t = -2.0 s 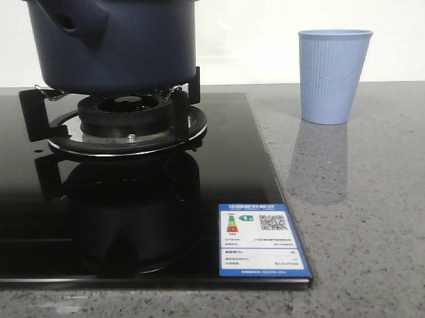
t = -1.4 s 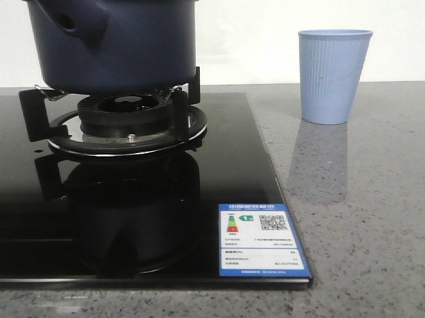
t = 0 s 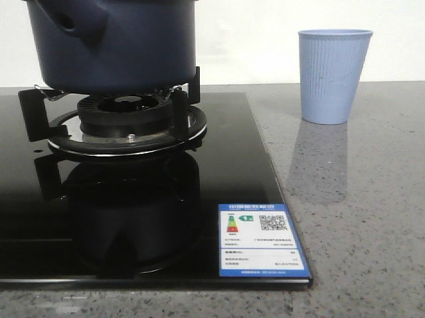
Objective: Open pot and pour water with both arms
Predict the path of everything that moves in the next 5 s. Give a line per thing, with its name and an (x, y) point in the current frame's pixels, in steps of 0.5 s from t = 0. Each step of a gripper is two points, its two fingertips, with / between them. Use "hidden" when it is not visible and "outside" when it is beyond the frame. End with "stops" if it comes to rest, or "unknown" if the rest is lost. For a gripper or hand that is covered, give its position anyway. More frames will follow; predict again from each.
right gripper: outside outside outside outside outside outside outside outside outside (351, 67)/(408, 64) (310, 80)/(366, 77)

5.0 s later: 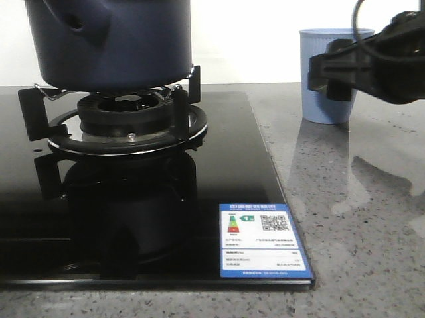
light blue ribbed cup: (333, 75) (328, 73) (321, 71) (327, 69) (325, 69) (324, 69) (323, 69) (323, 36) (308, 1) (271, 1) (235, 1)
right gripper: (310, 80)/(366, 77) (299, 80)/(358, 76) (285, 79)/(345, 76) (292, 79)/(352, 76) (291, 78)/(351, 75) (289, 73)/(346, 71) (289, 72)/(345, 70) (290, 43)/(346, 39) outside outside outside

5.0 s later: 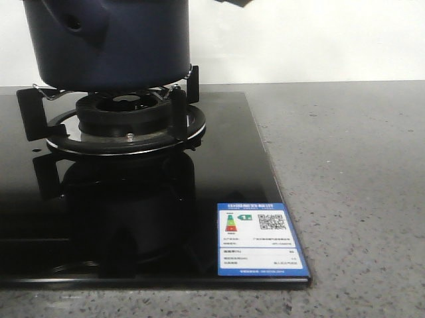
light blue ribbed cup: (235, 1) hidden hidden hidden hidden hidden hidden hidden (402, 5) (357, 28) (331, 54)
right gripper: outside outside outside outside outside outside outside outside (365, 5)/(424, 1) (326, 41)/(384, 38) (305, 64)/(355, 61)

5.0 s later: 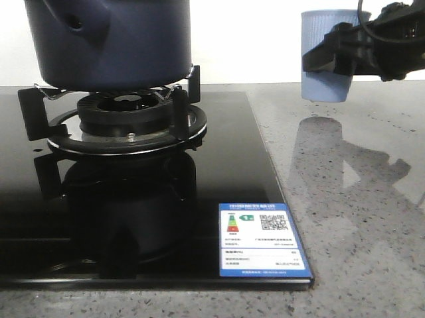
light blue ribbed cup: (331, 54) (331, 61) (334, 64) (336, 67) (337, 69) stops
right gripper: (305, 64)/(355, 61) (304, 71)/(353, 68) (307, 74)/(357, 71) (317, 73)/(371, 70) (332, 70)/(390, 67) (352, 66)/(414, 64) (394, 3)/(424, 3) outside outside outside outside

